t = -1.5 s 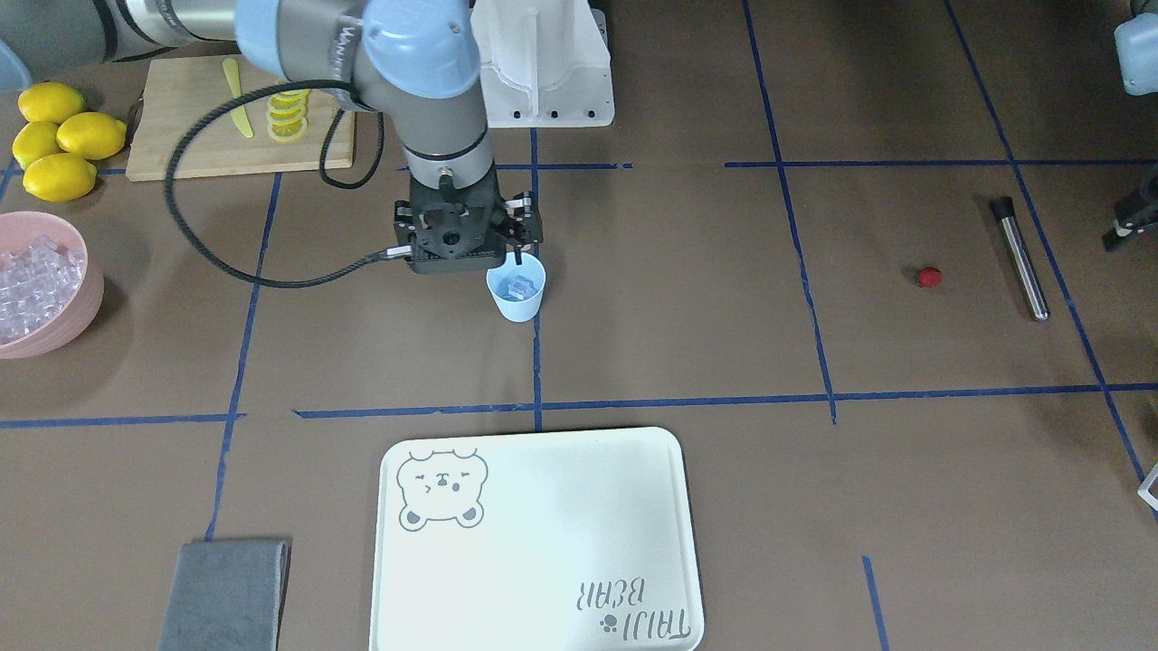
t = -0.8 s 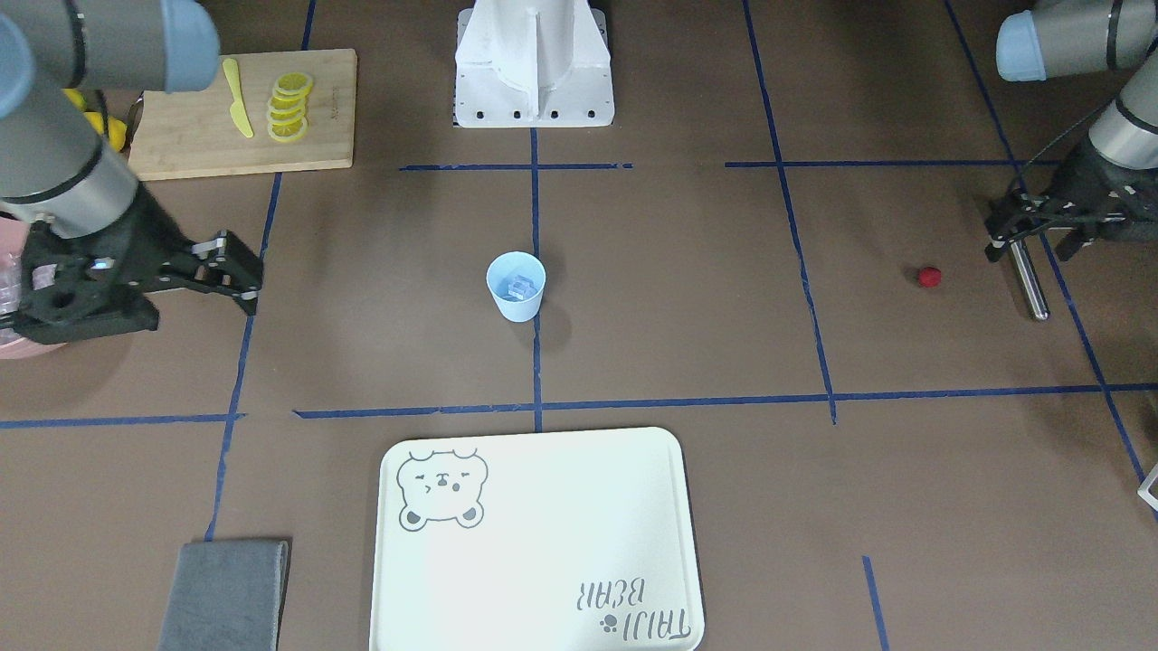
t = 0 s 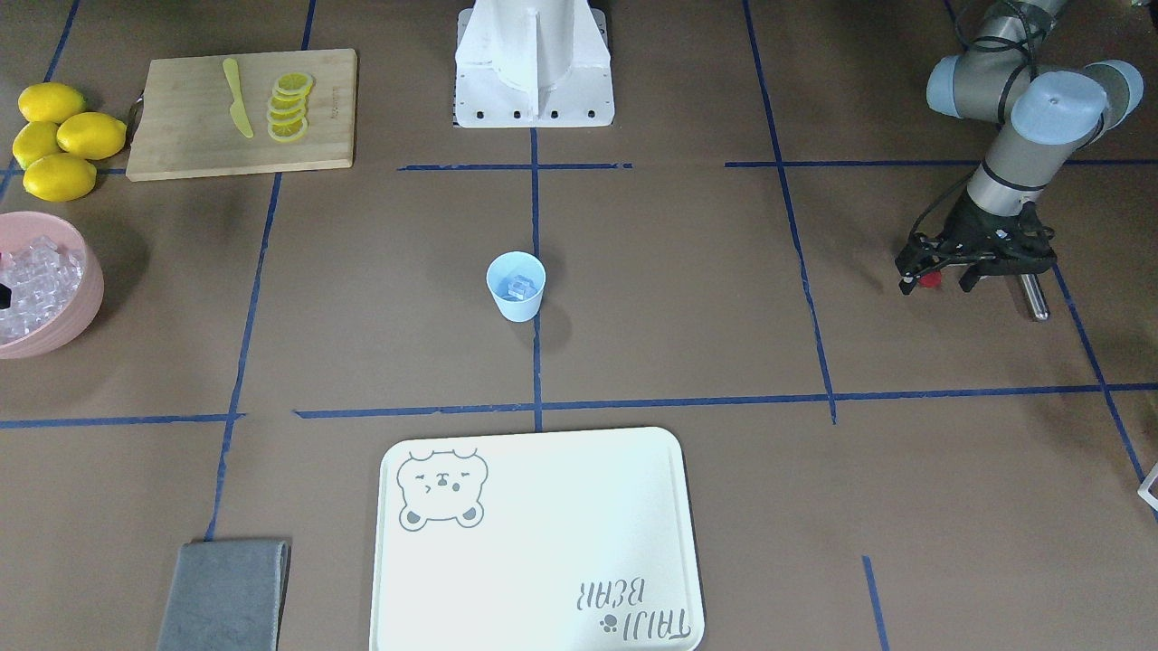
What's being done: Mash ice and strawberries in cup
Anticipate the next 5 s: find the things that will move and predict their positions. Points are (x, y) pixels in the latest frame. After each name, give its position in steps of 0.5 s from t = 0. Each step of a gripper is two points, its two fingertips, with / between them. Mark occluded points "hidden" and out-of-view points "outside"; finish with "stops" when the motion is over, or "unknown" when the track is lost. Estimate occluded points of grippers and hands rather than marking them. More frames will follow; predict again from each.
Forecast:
red strawberry: (926, 277) (926, 277) (926, 277) (926, 277) (927, 277) (929, 277) (921, 270) (873, 260) (738, 254) (606, 248) (572, 251)
robot's left gripper: (960, 291)/(904, 294) (957, 291)/(902, 293) (961, 278)/(906, 279) (956, 276)/(904, 277) (950, 278)/(905, 280) (939, 282)/(912, 282) (932, 280)/(913, 280) (903, 268)/(883, 268) (789, 266)/(766, 269) (624, 254)/(600, 257) (538, 244)/(515, 247)

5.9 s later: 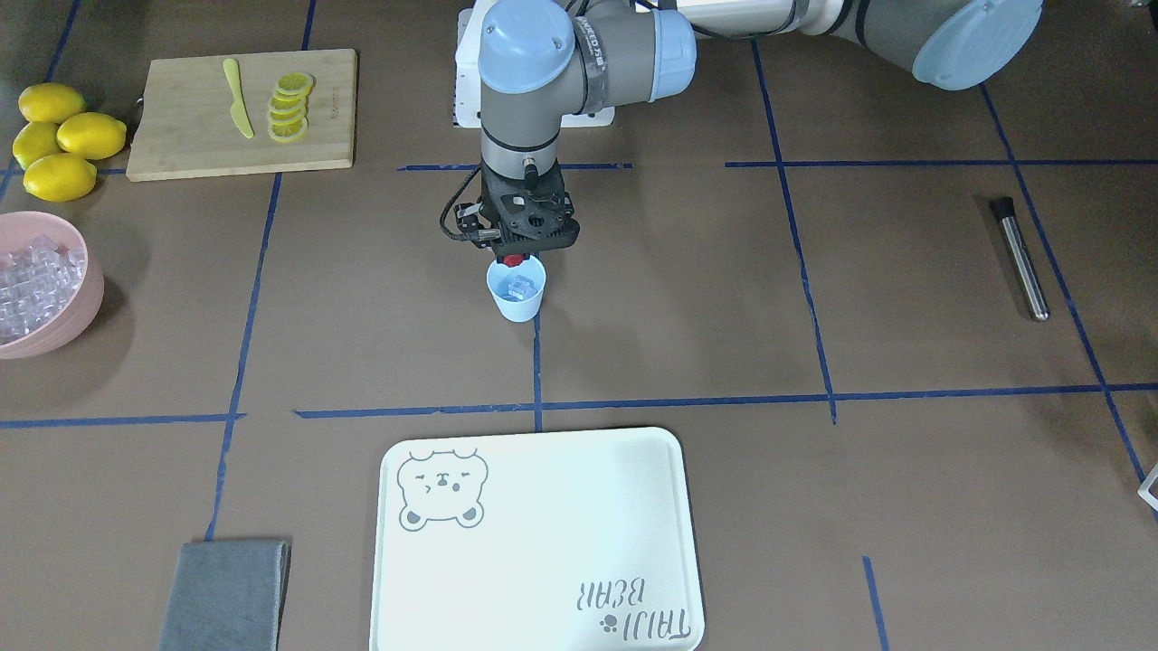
red strawberry: (512, 257) (514, 268) (516, 278) stops
robot's left gripper: (520, 259)/(498, 262) (525, 257)/(494, 261) (547, 253)/(480, 260) (675, 256)/(606, 258) (860, 228)/(787, 230) (1001, 209)/(928, 211) (1059, 243)/(994, 243) (1072, 267)/(1013, 266) (1080, 284)/(1023, 291) (1065, 292)/(1010, 299) (1058, 289)/(1004, 295)

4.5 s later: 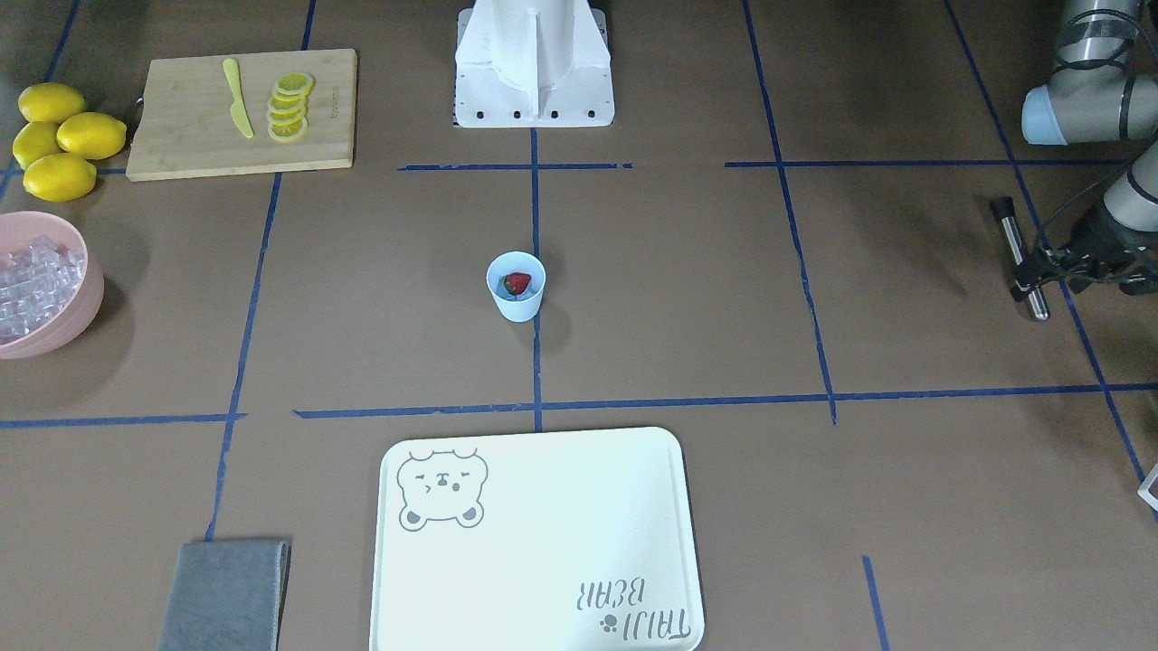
steel muddler with black tip: (1020, 259) (1020, 259) (1020, 259) (1020, 259) (1020, 259) (1017, 257) (1004, 251) (967, 258) (867, 298) (775, 290) (690, 249)
robot's left gripper: (1066, 292)/(1012, 299) (1058, 289)/(1004, 295) (1062, 287)/(1009, 293) (1059, 287)/(1006, 293) (1054, 288)/(1001, 293) (1034, 292)/(1007, 295) (1020, 287)/(1004, 288) (1000, 296)/(981, 293) (935, 358)/(912, 351) (765, 337)/(740, 325) (657, 266)/(631, 249)

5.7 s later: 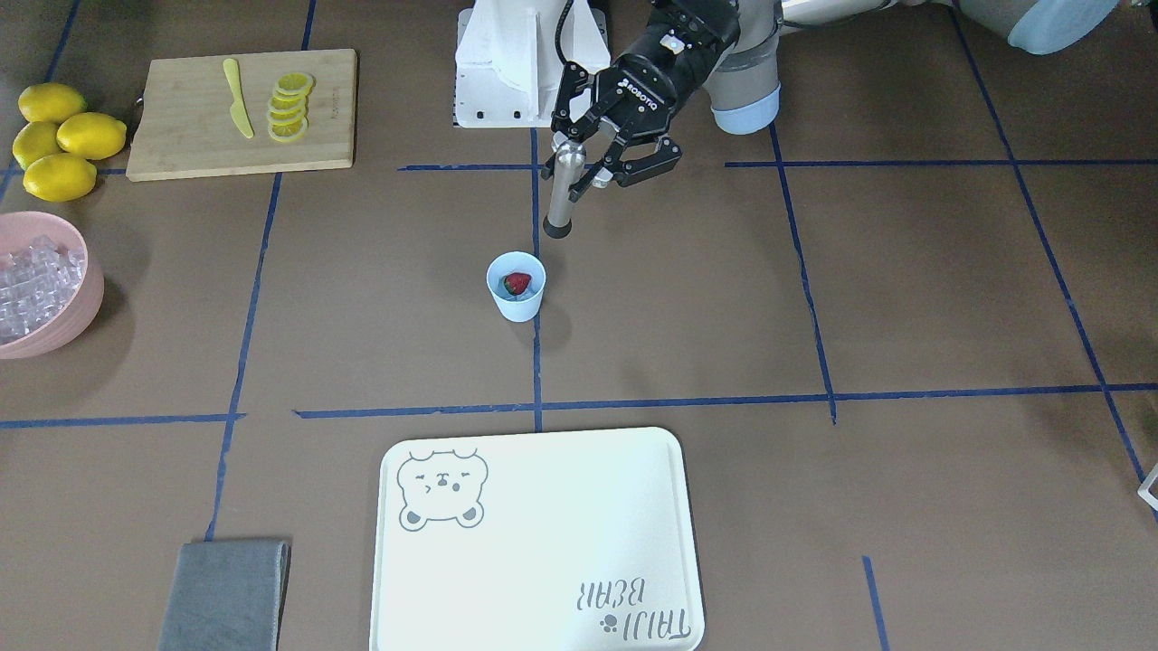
steel muddler with black tip: (565, 188) (542, 217) (521, 244) (518, 250) (516, 255) (516, 258) (516, 261) (521, 246) (529, 218) (602, 259) (683, 308)
robot's left gripper: (568, 200)/(544, 180) (537, 242)/(514, 225) (509, 252)/(488, 236) (509, 257)/(489, 241) (513, 265)/(493, 249) (515, 271)/(496, 255) (515, 271)/(496, 256) (512, 261)/(493, 245) (524, 232)/(504, 213) (569, 233)/(546, 212) (680, 335)/(657, 318)

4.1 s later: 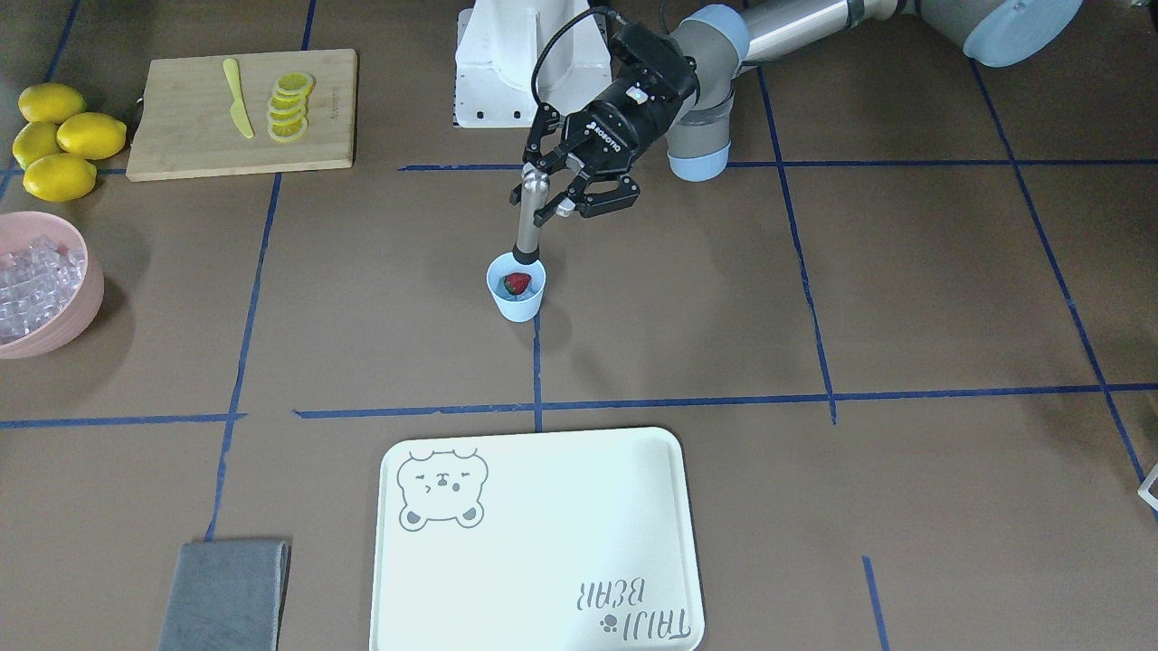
steel muddler with black tip: (530, 215) (611, 264) (693, 310) (791, 287) (888, 265) (976, 258) (1028, 255) stops
robot's left gripper: (527, 227)/(506, 209) (581, 246)/(558, 226) (690, 342)/(667, 326) (762, 347)/(743, 341) (911, 311)/(894, 313) (1002, 293)/(983, 294) (1052, 295)/(1032, 297) (1043, 301)/(1023, 303) (1044, 300)/(1023, 301) (1050, 294)/(1029, 296) (1066, 290)/(1020, 294)

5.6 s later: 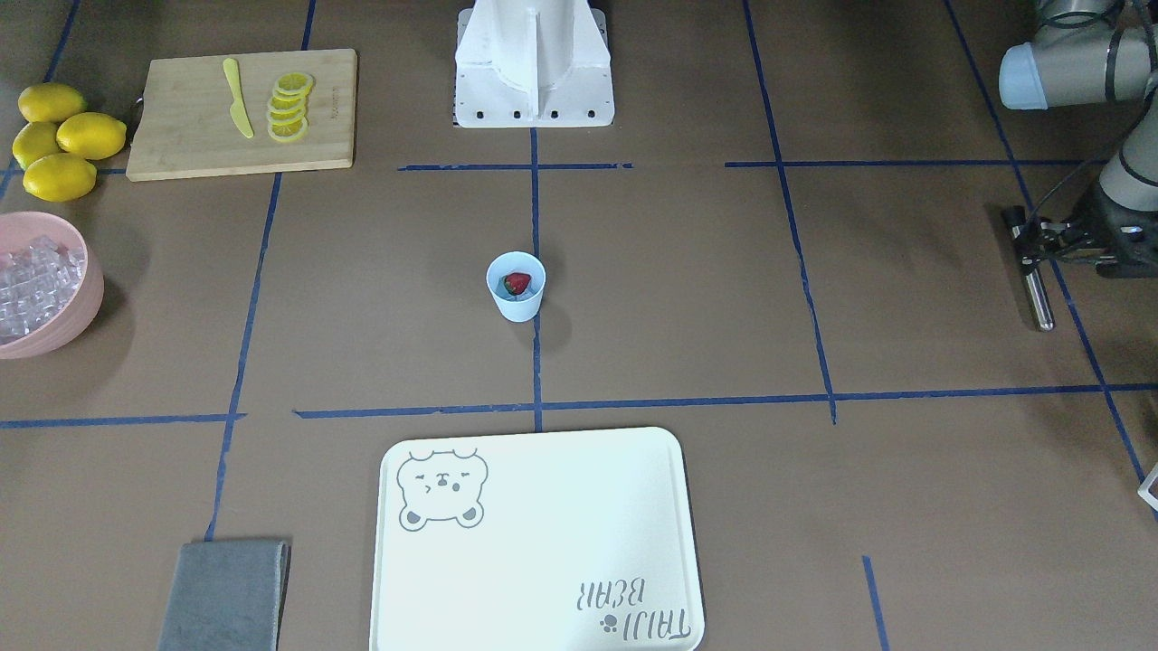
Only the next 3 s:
robot's left gripper: (1091, 275)/(1021, 277) outside/(1117, 228) outside outside outside stops

